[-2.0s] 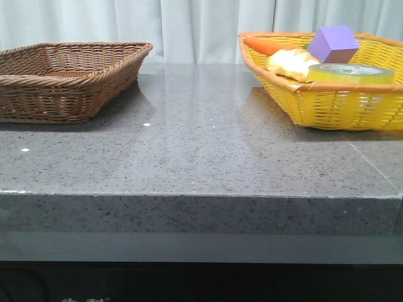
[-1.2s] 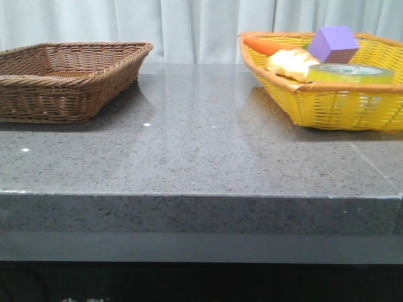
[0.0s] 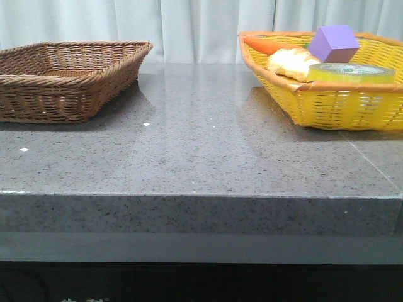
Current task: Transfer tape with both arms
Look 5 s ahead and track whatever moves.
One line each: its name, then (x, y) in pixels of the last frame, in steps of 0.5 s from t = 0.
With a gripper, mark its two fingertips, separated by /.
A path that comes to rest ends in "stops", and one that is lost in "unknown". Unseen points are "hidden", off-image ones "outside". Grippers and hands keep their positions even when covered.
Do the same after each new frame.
yellow tape roll: (351, 86) (351, 86) (351, 86) (351, 86) (351, 86) (351, 86) (349, 85) (338, 72) (314, 24) (217, 5) (173, 98)
right black gripper: outside outside outside outside outside (352, 43)/(400, 45) (350, 77)/(387, 80) (361, 78)/(378, 78) outside outside (194, 85)/(213, 81)

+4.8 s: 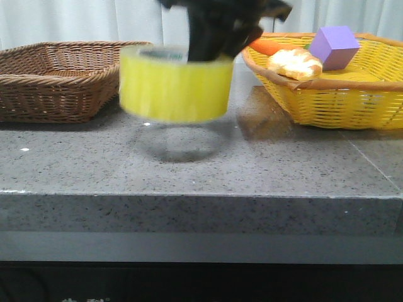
yellow tape roll: (176, 84) (171, 115) (168, 129) (168, 129) (168, 129) (168, 129) (168, 129) (168, 129) (168, 129) (169, 131) (178, 125)
left black gripper: outside outside outside outside outside outside outside outside (87, 101)/(158, 93) (114, 130)/(177, 118) (132, 121)/(163, 116)
right black gripper: (197, 70)/(215, 67) (191, 104)/(209, 99) (194, 49)/(210, 39) outside outside outside outside outside outside outside outside

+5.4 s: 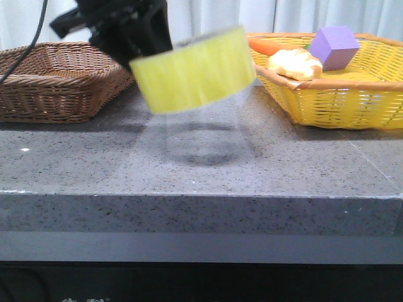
yellow tape roll: (193, 70) (132, 0) (53, 26) (53, 64) (52, 76) stops
left black gripper: (142, 76)/(164, 67) outside outside (17, 62)/(42, 61) (9, 57)/(52, 59) outside outside outside outside outside outside

